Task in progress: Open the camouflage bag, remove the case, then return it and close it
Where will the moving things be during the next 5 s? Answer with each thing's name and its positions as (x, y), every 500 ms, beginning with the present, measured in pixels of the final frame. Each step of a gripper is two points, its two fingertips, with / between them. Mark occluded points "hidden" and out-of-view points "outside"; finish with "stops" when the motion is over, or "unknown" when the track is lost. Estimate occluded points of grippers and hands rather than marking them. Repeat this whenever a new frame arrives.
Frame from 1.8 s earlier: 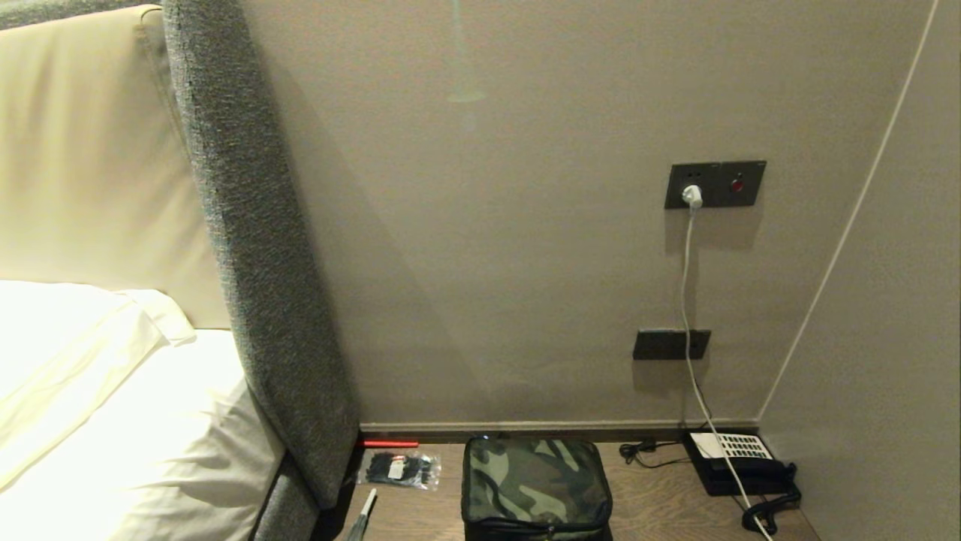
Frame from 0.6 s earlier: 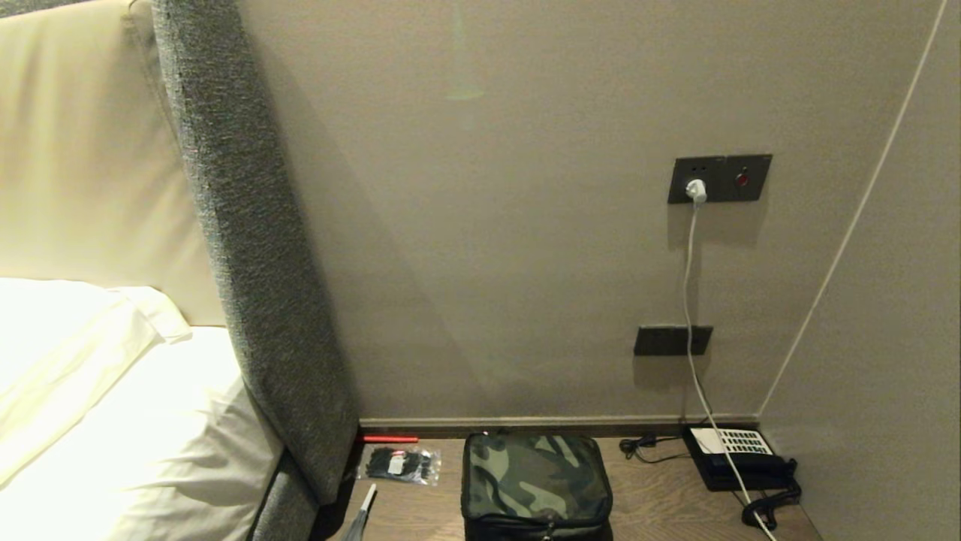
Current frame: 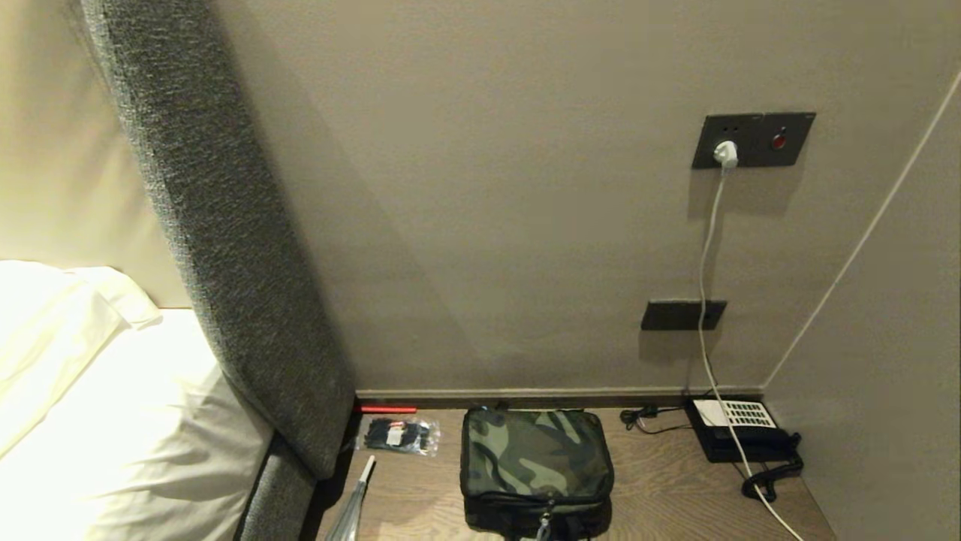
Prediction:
camouflage bag: (536, 472) (536, 451) (538, 431) (539, 410) (541, 391) (544, 373) (546, 359) stops

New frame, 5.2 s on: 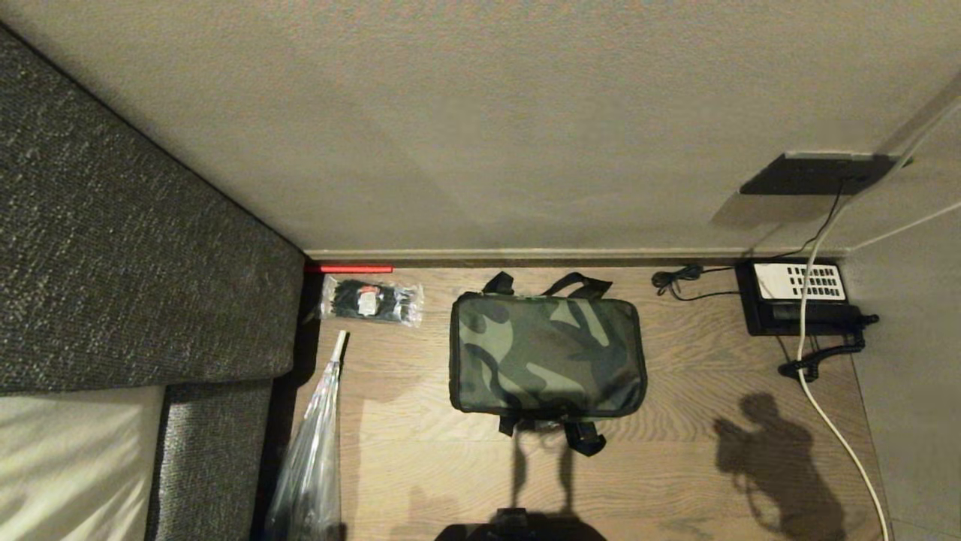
robot's right gripper: outside (782, 399)/(783, 399) (690, 371)/(691, 372) (647, 399)/(668, 399) (610, 452)/(653, 448) (554, 424)/(605, 434) (535, 434)/(592, 439) (533, 426)/(590, 428) (528, 415)/(584, 415) (541, 415)/(574, 412) (561, 417)/(563, 417)

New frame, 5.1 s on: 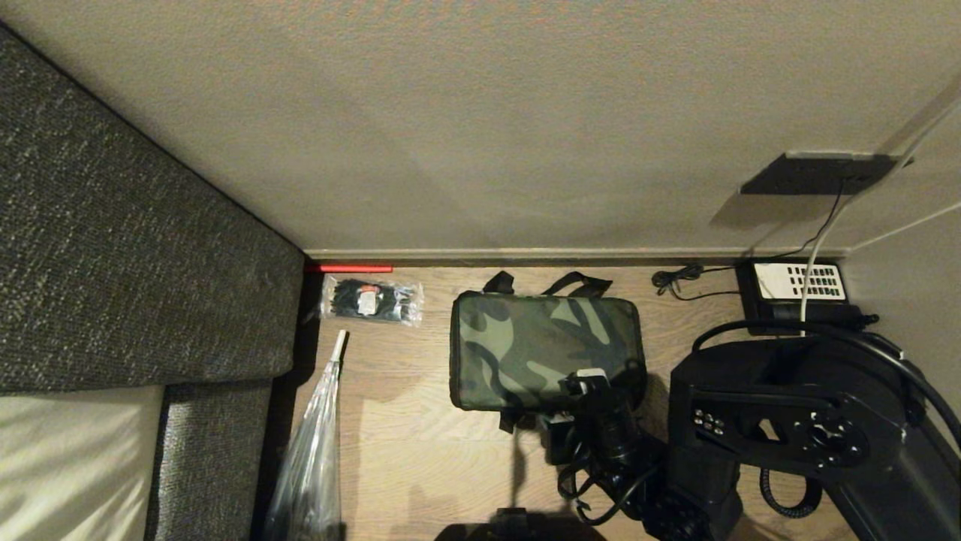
robot's right gripper: (563, 418)/(565, 417) (585, 427)/(587, 426) (611, 423)/(612, 423) (645, 409)/(646, 409) (670, 400)/(672, 400) (686, 396)/(687, 396) (670, 356)/(672, 355) (660, 327)/(662, 327) (650, 295)/(651, 295) (644, 267)/(645, 267) (628, 288)/(644, 286)

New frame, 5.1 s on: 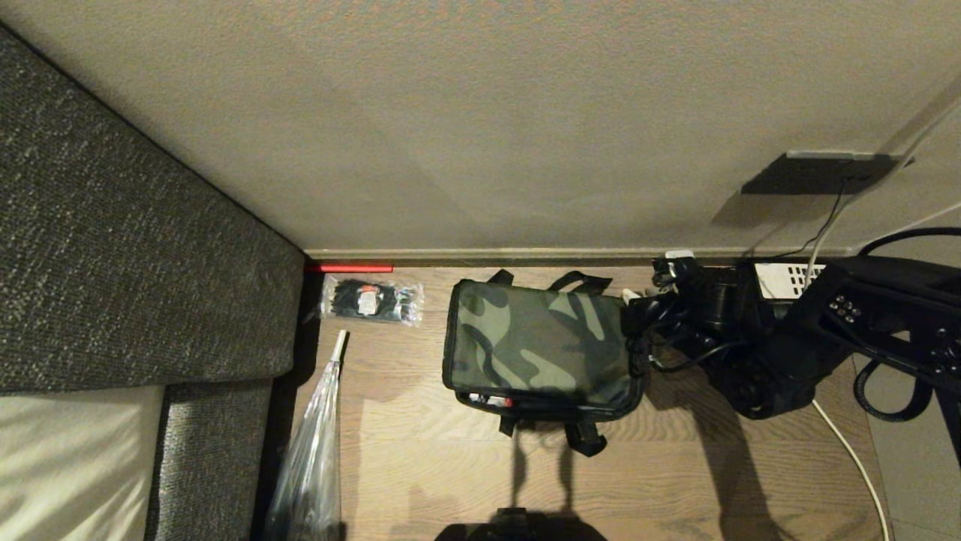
robot's right gripper: (627, 292)/(647, 289) (640, 323)/(680, 323) (622, 365)/(669, 375) (592, 357)/(640, 368) (570, 343)/(615, 364) (575, 313)/(618, 342) (581, 339)/(629, 360) (584, 357)/(634, 372) (582, 353)/(630, 373) (578, 351)/(617, 373) (593, 357)/(597, 360)

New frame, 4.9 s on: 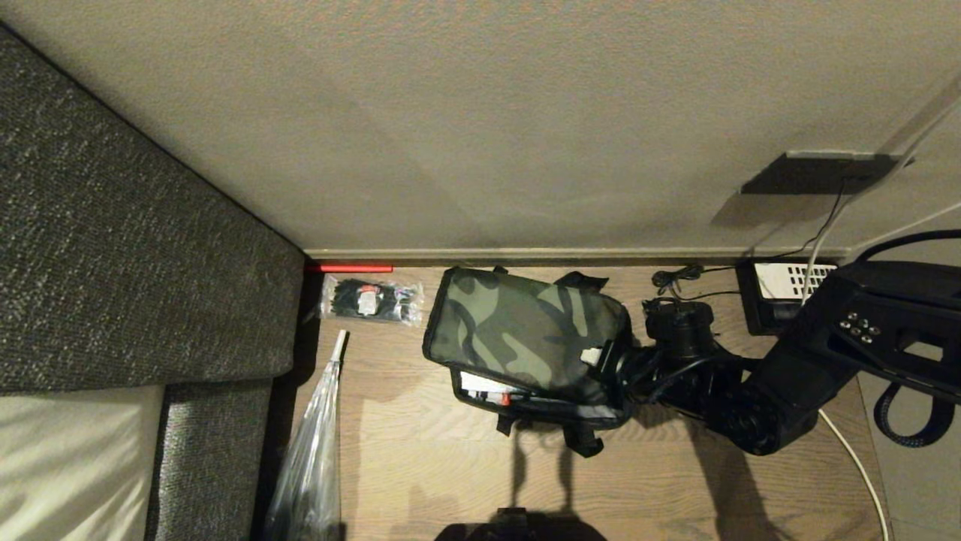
camouflage bag: (532, 347) (532, 347) (538, 349) (544, 348) (544, 347) (544, 346) (544, 341) (544, 328) (545, 316) stops
robot's right gripper: (584, 354)/(605, 365) (601, 352)/(603, 353) (623, 315)/(625, 316) (634, 282)/(636, 283) (631, 275)/(643, 281) (613, 270)/(644, 294) (611, 221)/(644, 258) (617, 200)/(653, 240) (626, 296)/(656, 309) (631, 344)/(632, 344) (717, 393)/(718, 393)

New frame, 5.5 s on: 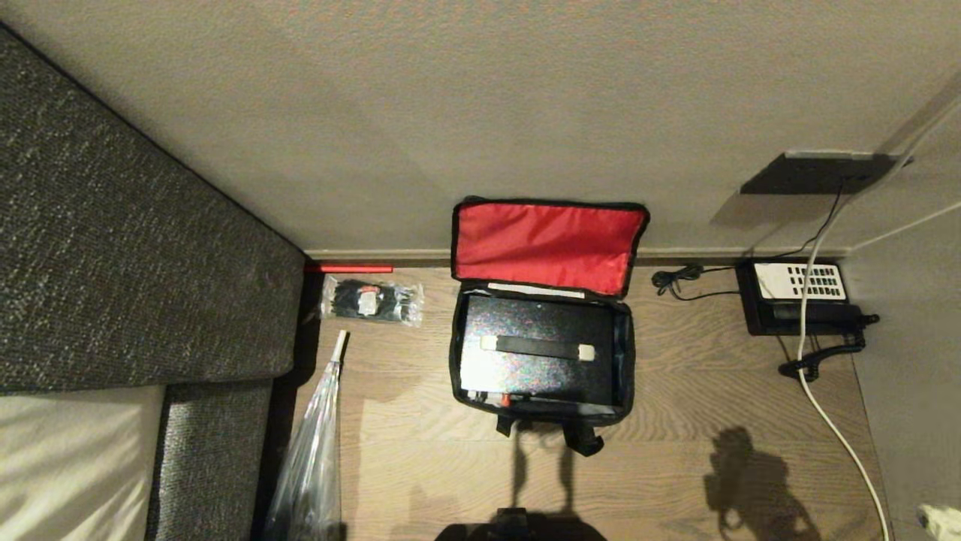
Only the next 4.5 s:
camouflage bag: (545, 316) (545, 316) (545, 316) (543, 284) (540, 284) (537, 294) (535, 303) (533, 311) (532, 319) (532, 320)
robot's right gripper: (925, 500)/(927, 499) outside outside outside outside outside outside outside outside outside

